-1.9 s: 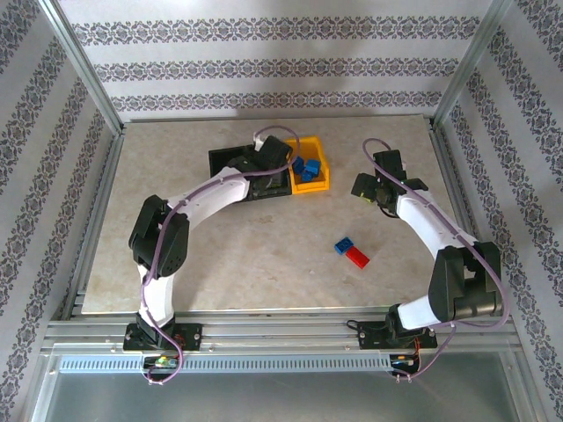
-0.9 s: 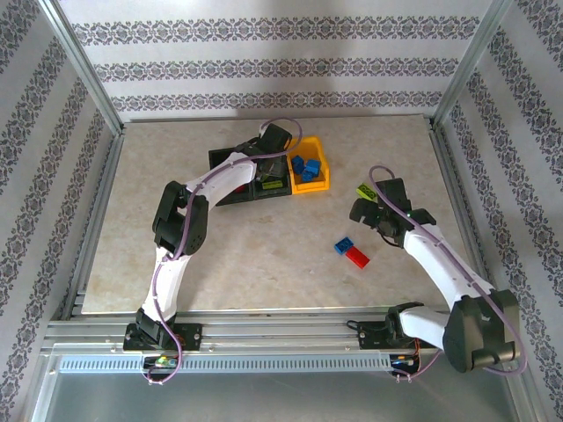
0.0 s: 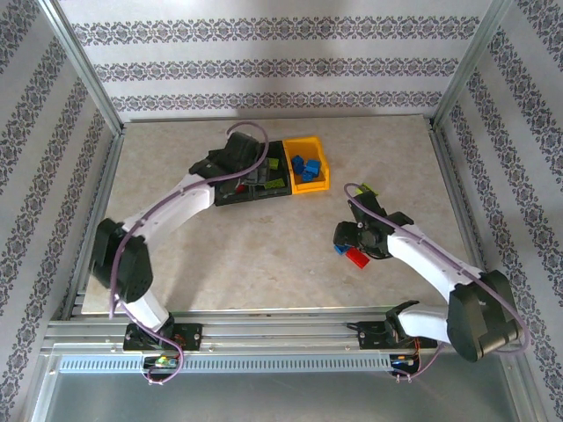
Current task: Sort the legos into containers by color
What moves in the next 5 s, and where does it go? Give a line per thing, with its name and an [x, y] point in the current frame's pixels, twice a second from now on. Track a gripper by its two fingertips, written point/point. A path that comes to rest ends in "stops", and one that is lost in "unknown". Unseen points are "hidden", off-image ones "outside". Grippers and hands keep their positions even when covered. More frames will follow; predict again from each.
blue lego brick: [344, 245] [344, 245] [334, 247] [331, 248] [327, 238] [320, 218] hidden hidden hidden hidden hidden
robot's left gripper: [228, 165]/[260, 167] [205, 182]/[239, 181] [203, 183]/[237, 180] [204, 184]/[237, 182] [203, 184]/[236, 181] [200, 184]/[233, 180] stops
robot's right gripper: [342, 239]/[369, 246] [332, 240]/[359, 246] [315, 236]/[340, 239] [313, 244]/[337, 246] [323, 248]/[334, 249] [314, 230]/[322, 231] [319, 177]/[327, 178] [311, 168]/[319, 168] [301, 150]/[310, 150] [296, 150]/[311, 149] [317, 150]/[337, 149]

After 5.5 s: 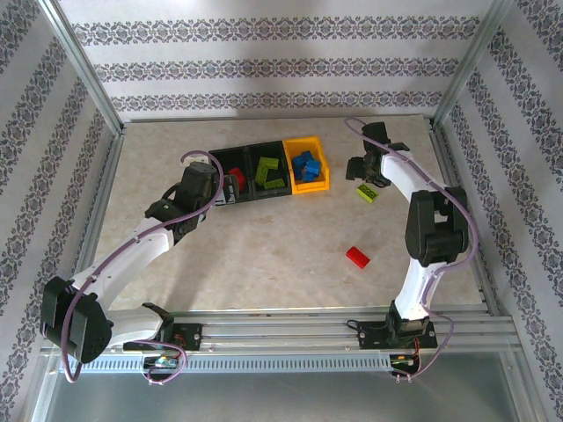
lime green lego brick: [367, 193] [367, 193] [367, 193] [365, 194] [362, 196] [356, 198] hidden hidden hidden [274, 168] [275, 166]
robot's right gripper: [354, 175]/[377, 179] [352, 188]/[380, 191] [351, 188]/[375, 190] [354, 189]/[370, 191] [353, 197]/[366, 198] [351, 199]/[360, 199] [314, 175]/[323, 174] [272, 167]/[280, 165] [265, 170]/[272, 168] [271, 170]/[282, 167] [269, 169]/[282, 165]

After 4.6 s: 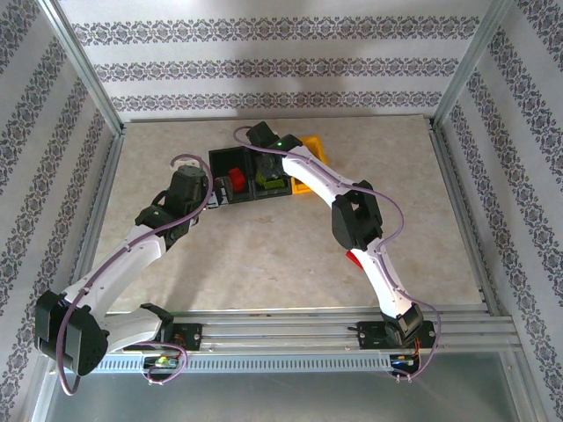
robot's left gripper: [190, 189]/[223, 183] [190, 189]/[222, 183] [201, 186]/[232, 182] [260, 203]/[289, 208] [316, 224]/[342, 240] [343, 242]/[366, 264] [345, 245]/[366, 267] [347, 247]/[365, 267] [348, 248]/[362, 265] [330, 243]/[344, 259] [261, 203]/[280, 211]
robot's right gripper: [270, 169]/[282, 166] [268, 164]/[281, 161] [289, 159]/[310, 155] [347, 189]/[380, 196] [388, 209]/[420, 224] [396, 214]/[427, 231] [398, 216]/[428, 235] [401, 216]/[431, 235] [402, 215]/[431, 235] [400, 216]/[429, 235] [394, 218]/[423, 237]

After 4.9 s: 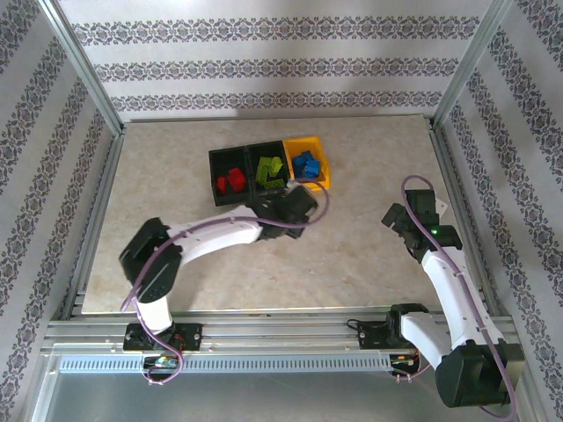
robot's left gripper: [280, 211]/[299, 221] [222, 183]/[242, 185] [213, 166]/[232, 167] [215, 162]/[238, 163] [196, 164]/[227, 164] [145, 205]/[180, 197] [145, 217]/[178, 211] [161, 203]/[193, 202] [168, 192]/[198, 194] stops
robot's right gripper: [396, 217]/[425, 236] [386, 218]/[416, 235] [375, 216]/[406, 230] [368, 212]/[400, 224] [370, 204]/[402, 217] [370, 199]/[403, 209] [370, 192]/[403, 197] [373, 194]/[405, 197] [372, 191]/[403, 193] [373, 193]/[404, 194] [361, 199]/[390, 197]

